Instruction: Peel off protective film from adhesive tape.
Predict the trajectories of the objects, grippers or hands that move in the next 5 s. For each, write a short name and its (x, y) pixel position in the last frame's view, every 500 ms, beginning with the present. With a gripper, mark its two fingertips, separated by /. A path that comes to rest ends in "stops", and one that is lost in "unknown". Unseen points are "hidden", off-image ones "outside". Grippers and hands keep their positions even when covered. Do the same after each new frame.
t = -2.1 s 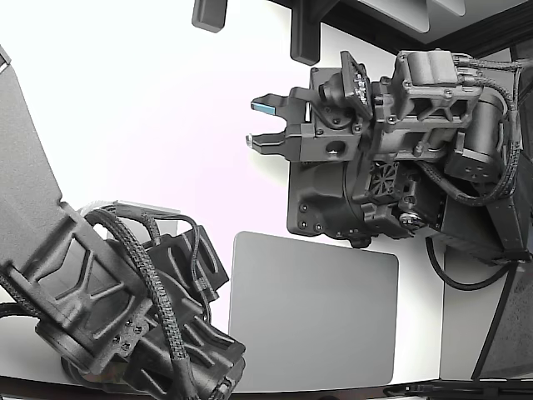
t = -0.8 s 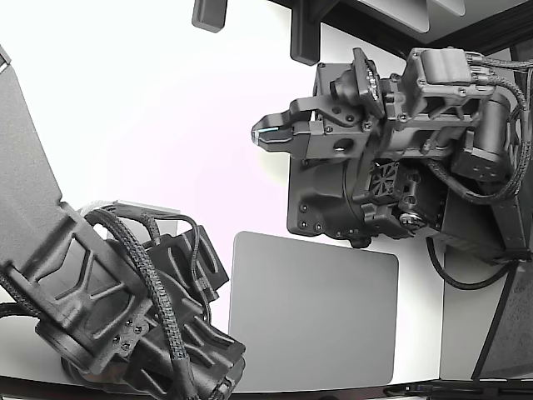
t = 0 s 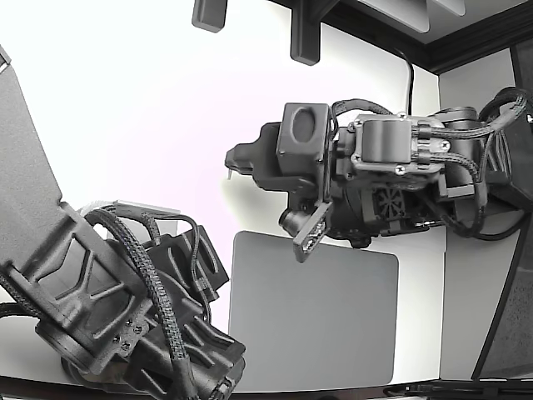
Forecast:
right gripper: (227, 164)/(227, 159) (202, 178)/(200, 174) (193, 191)/(192, 188) (191, 197)/(189, 194) (189, 200)/(188, 198) (187, 201)/(185, 199) stops

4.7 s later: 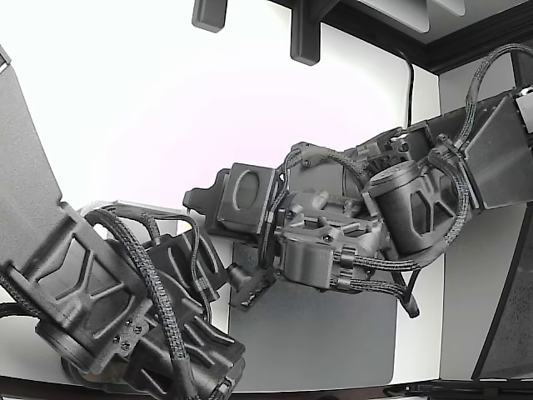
right gripper: (185, 201)/(183, 198) (185, 202)/(183, 199) (185, 202)/(183, 200) (186, 203)/(184, 201) (187, 206)/(185, 203) (187, 206)/(185, 204) (186, 206)/(184, 204) (185, 207)/(184, 204) (188, 210)/(186, 207) (189, 212)/(187, 209) (188, 214)/(187, 212)

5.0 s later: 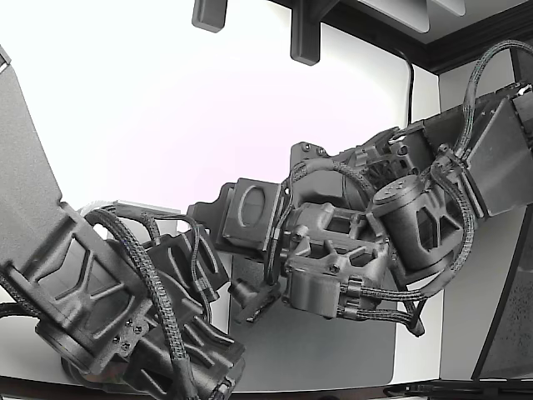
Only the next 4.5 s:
right gripper: (188, 214)/(187, 212) (187, 217)/(186, 215) (188, 217)/(187, 215) (189, 217)/(188, 215) (191, 218)/(189, 215) (193, 216)/(192, 214) (209, 207)/(208, 197) (242, 192)/(242, 163) (254, 170)/(253, 135) (258, 151)/(257, 112)

